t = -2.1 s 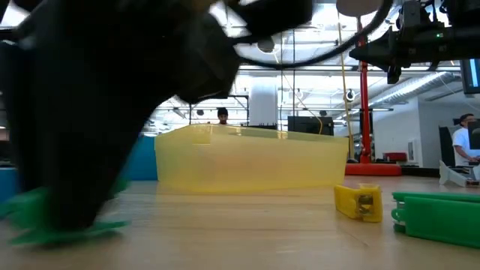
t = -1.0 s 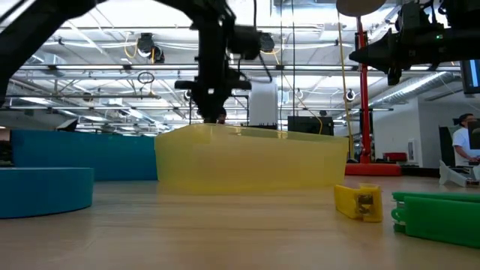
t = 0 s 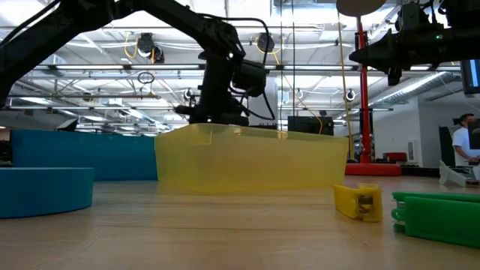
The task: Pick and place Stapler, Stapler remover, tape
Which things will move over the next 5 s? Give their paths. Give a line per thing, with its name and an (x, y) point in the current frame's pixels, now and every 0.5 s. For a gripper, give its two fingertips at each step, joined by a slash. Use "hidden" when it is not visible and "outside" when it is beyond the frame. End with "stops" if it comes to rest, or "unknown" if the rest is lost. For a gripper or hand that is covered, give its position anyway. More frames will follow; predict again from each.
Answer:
robot's left gripper: (199, 153)/(203, 154) (195, 160)/(200, 162) (192, 159)/(204, 163) (198, 102)/(215, 99) (278, 23)/outside (327, 48)/(378, 2) (360, 122)/(426, 75) (336, 165)/(397, 129) (328, 211)/(396, 179) (291, 225)/(358, 201) (321, 215)/(346, 206)

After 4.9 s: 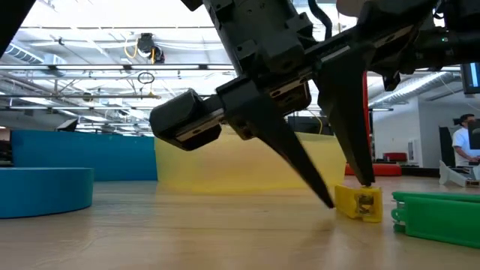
yellow staple remover: (359, 202) (374, 186) (377, 189) (344, 127) (312, 65) (247, 67) (228, 115) hidden hidden hidden hidden
robot's left gripper: (312, 219)/(344, 207) (331, 211)/(334, 210) (335, 207)/(337, 207) (340, 179)/(340, 179) (349, 54)/(349, 54) (222, 67)/(222, 67) (223, 114)/(223, 114) (243, 145)/(243, 145) (245, 147)/(245, 147) (246, 155)/(251, 155) (243, 144)/(255, 140)

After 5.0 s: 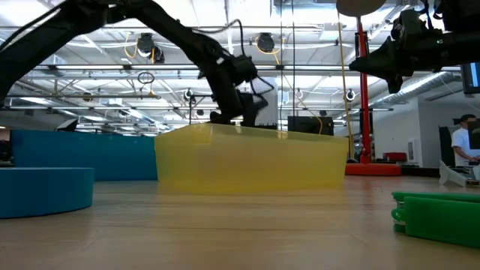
green stapler: (439, 218) (439, 218) (439, 218) (439, 218) (439, 218) (439, 218) (409, 181) (358, 119) (306, 74) (260, 92) hidden
robot's left gripper: (243, 144)/(255, 140) (260, 76)/(271, 64) (326, 7)/outside (428, 80)/(463, 55) (430, 117)/outside (427, 189)/outside (440, 206)/outside (449, 205)/(463, 207) (305, 59)/(310, 58) (259, 111)/(262, 110) (248, 147)/(251, 147)

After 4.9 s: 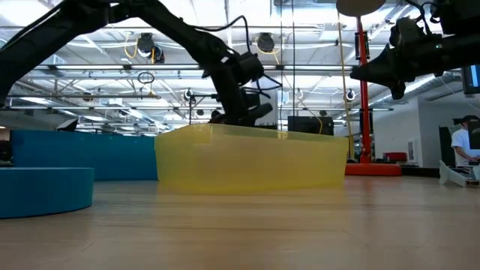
robot's left gripper: (250, 144)/(254, 143) (244, 155)/(248, 155) (243, 155)/(247, 155) (240, 158)/(244, 157) (244, 158)/(248, 156) (240, 160)/(249, 157) (243, 149)/(255, 142) (267, 96)/(278, 83) (299, 69)/(314, 50) (328, 29)/(340, 3) (316, 17)/outside
robot's right gripper: (350, 77)/(350, 77) (350, 77)/(350, 77) (350, 77)/(350, 77) (350, 77)/(350, 77) (350, 77)/(350, 77) (350, 77)/(350, 77) (350, 69)/(350, 69) (373, 58)/(373, 58) (431, 13)/(431, 13) outside outside

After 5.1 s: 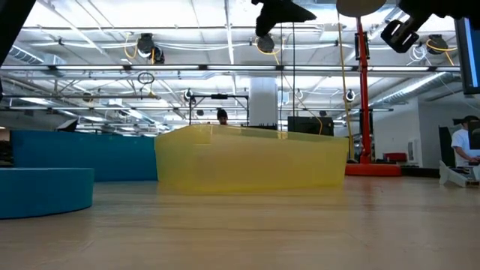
robot's left gripper: (313, 16)/outside (249, 20)/outside (161, 25)/(155, 1) (133, 37)/(123, 14) (131, 46)/(121, 25) stops

